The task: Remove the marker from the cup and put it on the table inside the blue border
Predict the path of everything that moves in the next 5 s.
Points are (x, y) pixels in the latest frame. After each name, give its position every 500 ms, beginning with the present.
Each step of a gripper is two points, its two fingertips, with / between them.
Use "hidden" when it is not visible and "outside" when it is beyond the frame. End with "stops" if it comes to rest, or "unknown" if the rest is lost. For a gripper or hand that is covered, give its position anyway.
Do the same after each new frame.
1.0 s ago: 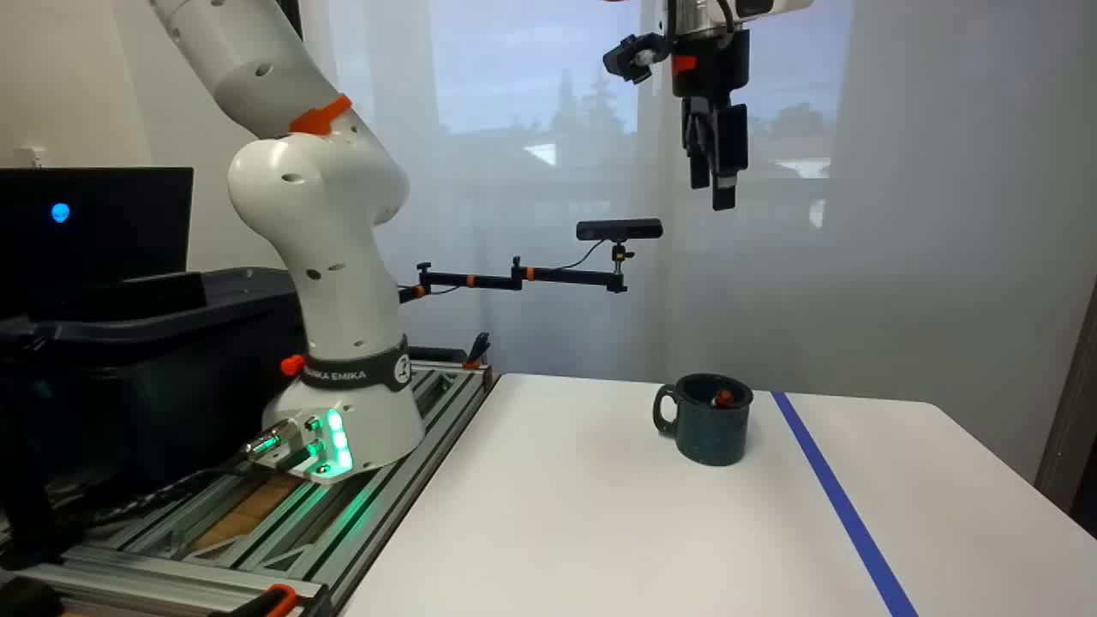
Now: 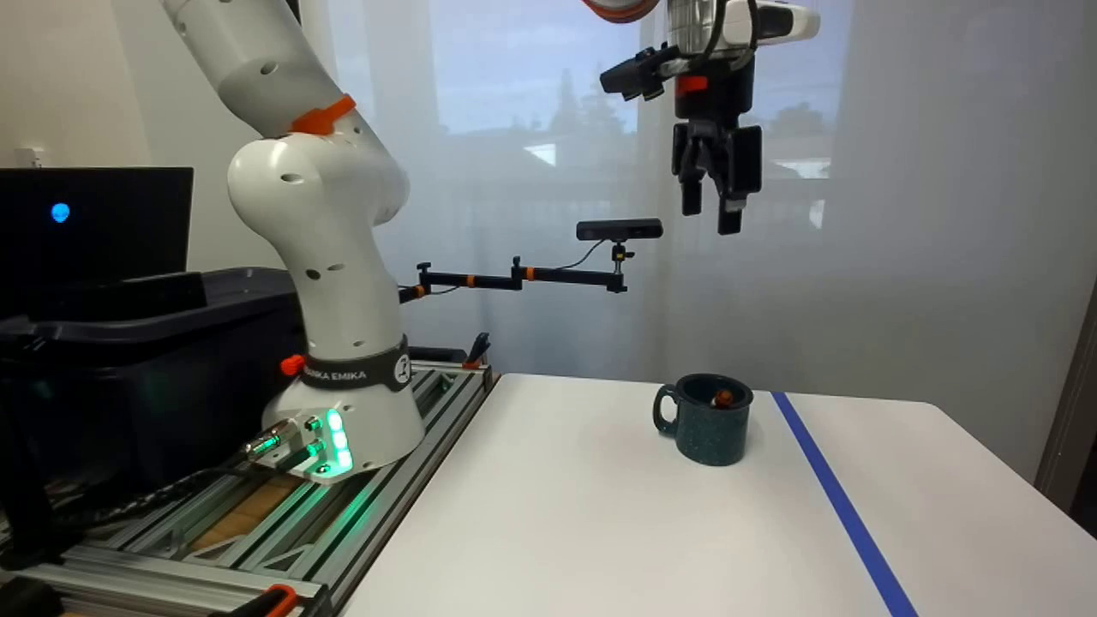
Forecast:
red-brown marker: (715, 418) (715, 418) (715, 418) (715, 418) (715, 418) (715, 418) (715, 418) (715, 418) (715, 418) (715, 416) (721, 383)
gripper: (729, 234)/(692, 217) (747, 301)/(686, 280) (750, 313)/(682, 293) (770, 330)/(692, 320) (765, 347)/(693, 346) (757, 362)/(689, 364) (745, 382)/(699, 383) (733, 386)/(710, 387) (736, 391)/(709, 392) (730, 392)/(717, 392) (734, 360)/(721, 361)

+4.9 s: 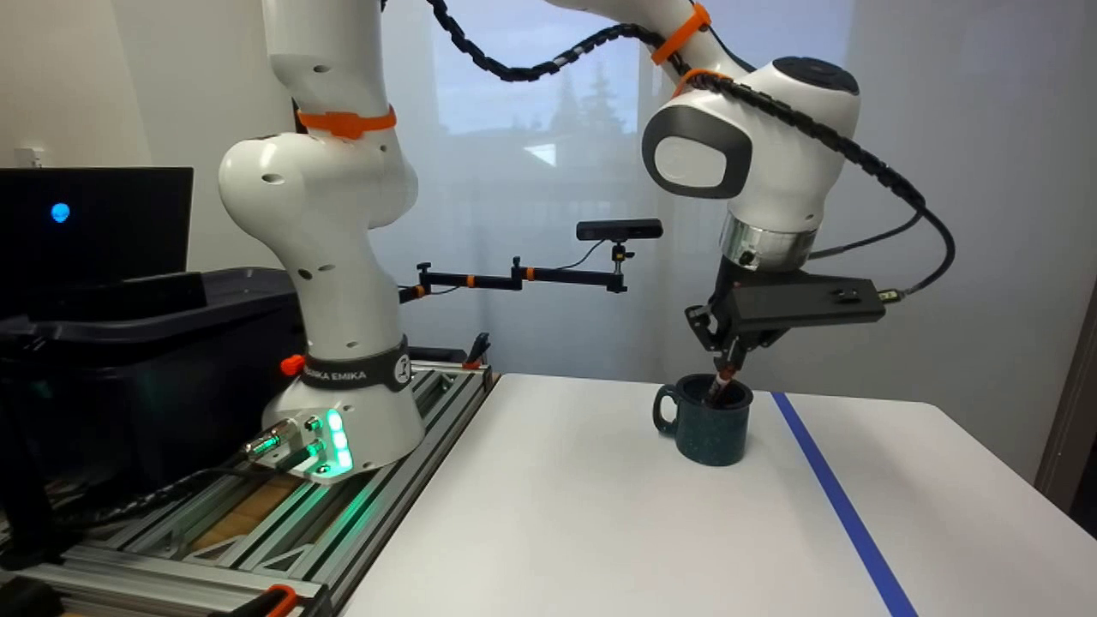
red-brown marker: (720, 387) (731, 354) (763, 378) (769, 410) (757, 444) (744, 465) (723, 485) (725, 497) (749, 506) (780, 516) (811, 527)
gripper: (732, 366)/(719, 367) (743, 327)/(728, 329) (769, 334)/(750, 336) (775, 388)/(757, 389) (765, 422)/(747, 421) (751, 459)/(735, 457) (750, 488)/(709, 480) (785, 443)/(703, 427) (794, 376)/(717, 350) (777, 343)/(714, 314) (775, 345)/(713, 315)

